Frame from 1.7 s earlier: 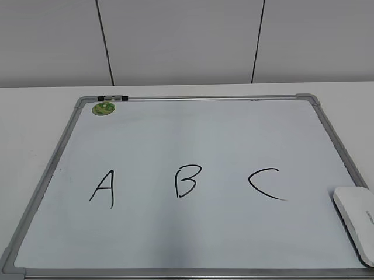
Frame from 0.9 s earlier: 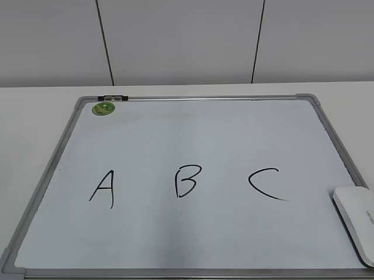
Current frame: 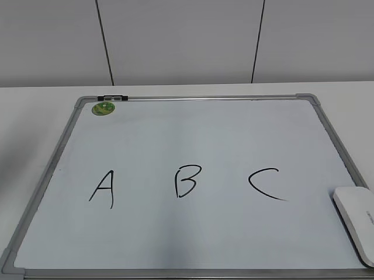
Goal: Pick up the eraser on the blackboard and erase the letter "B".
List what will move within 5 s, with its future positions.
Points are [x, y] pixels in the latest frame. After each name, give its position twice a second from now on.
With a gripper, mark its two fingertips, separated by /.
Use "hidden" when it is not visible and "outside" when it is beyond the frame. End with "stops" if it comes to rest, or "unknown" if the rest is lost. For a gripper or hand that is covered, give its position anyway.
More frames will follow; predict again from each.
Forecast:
robot's left gripper: outside [15, 135]/[38, 135] [38, 146]/[55, 145] [46, 155]/[61, 154] [57, 156]/[60, 155] stops
robot's right gripper: outside outside outside outside outside outside outside outside outside [361, 225]/outside [347, 231]/outside

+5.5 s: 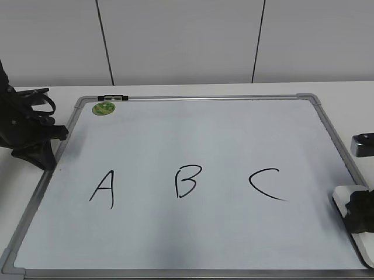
white board eraser: [365, 225] [352, 198] [304, 170] [241, 167] [213, 168] [203, 166] [184, 179] [173, 185] [187, 171] [208, 151] [223, 135]
robot's right gripper: [350, 229]/outside [343, 199]/[373, 195] [285, 165]/[311, 158] [220, 177]/[241, 162] [196, 169]/[215, 155] [193, 168]/[211, 153] [170, 189]/[185, 168] [157, 201]/[172, 176] [176, 177]/[194, 157] [199, 155]/[217, 139] [202, 131]/[222, 117]

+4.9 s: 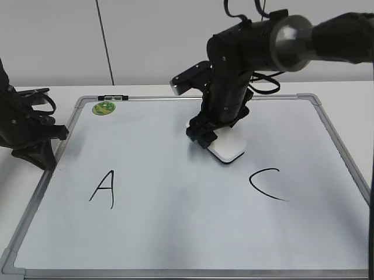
white board eraser: [216, 140] [247, 120] [337, 139] [333, 146] [334, 153] stops
robot's left gripper: [59, 156]/[61, 156] [60, 155]/[62, 155] [59, 155]/[61, 155] [59, 155]/[61, 155] [59, 155]/[61, 155] [60, 155]/[62, 155] [54, 135]/[70, 135] [30, 95]/[52, 94] outside outside outside
robot's right gripper: [202, 143]/[221, 128] [231, 121]/[254, 108] [314, 138]/[343, 134] [316, 142]/[344, 141] [316, 151]/[344, 150] [314, 148]/[345, 147] [325, 119]/[357, 117] [368, 80]/outside outside outside outside

